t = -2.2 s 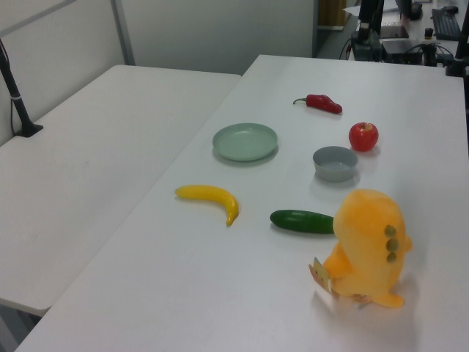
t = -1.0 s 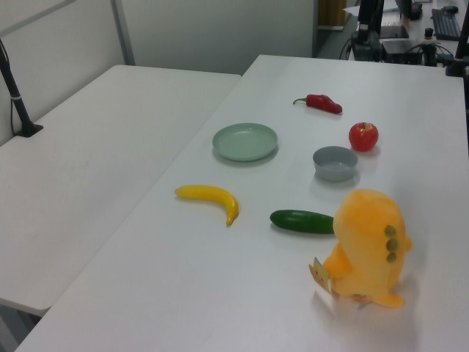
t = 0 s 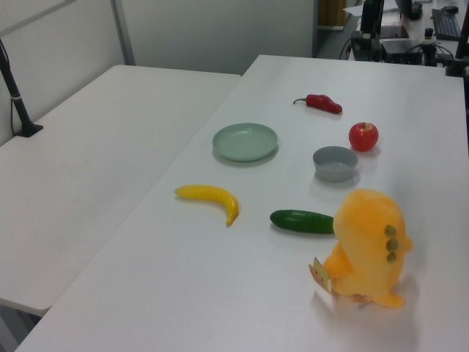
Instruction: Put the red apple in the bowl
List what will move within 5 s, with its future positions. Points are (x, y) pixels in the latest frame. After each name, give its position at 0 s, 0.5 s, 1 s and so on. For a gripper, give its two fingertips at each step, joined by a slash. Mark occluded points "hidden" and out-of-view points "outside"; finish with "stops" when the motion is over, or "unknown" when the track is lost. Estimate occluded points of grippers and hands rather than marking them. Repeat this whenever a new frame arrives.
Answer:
red apple: (363, 137) (363, 137) (363, 137) (363, 137) (363, 137) (363, 137) (363, 137) (363, 138) (364, 138) (367, 129) (371, 97)
gripper: (371, 38)/(365, 49) (375, 48)/(371, 61) (379, 62)/(375, 75) (382, 74)/(381, 87) (380, 97)/(378, 111) (374, 109)/(371, 124) (370, 116)/(367, 131) (365, 122)/(361, 138) (362, 130)/(360, 143) (366, 123)/(366, 136) (371, 92)/(371, 103)

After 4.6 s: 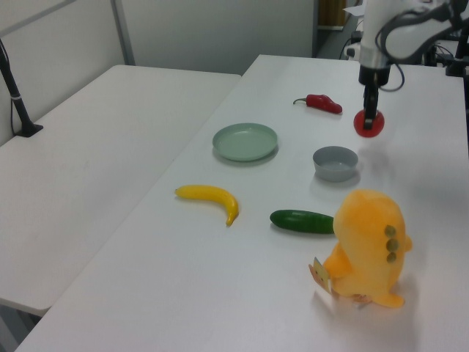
red apple: (369, 123) (372, 89) (369, 69) (364, 64) (354, 86) (341, 122) (332, 150) (332, 155) stops
gripper: (367, 116)/(367, 129) (371, 83)/(371, 95) (368, 54)/(368, 63) (361, 58)/(362, 66) (352, 77)/(351, 86) (340, 115)/(338, 126) (331, 142)/(329, 155) (332, 148)/(330, 161) (333, 143)/(329, 158) (344, 106)/(335, 118) (372, 52)/(363, 61)

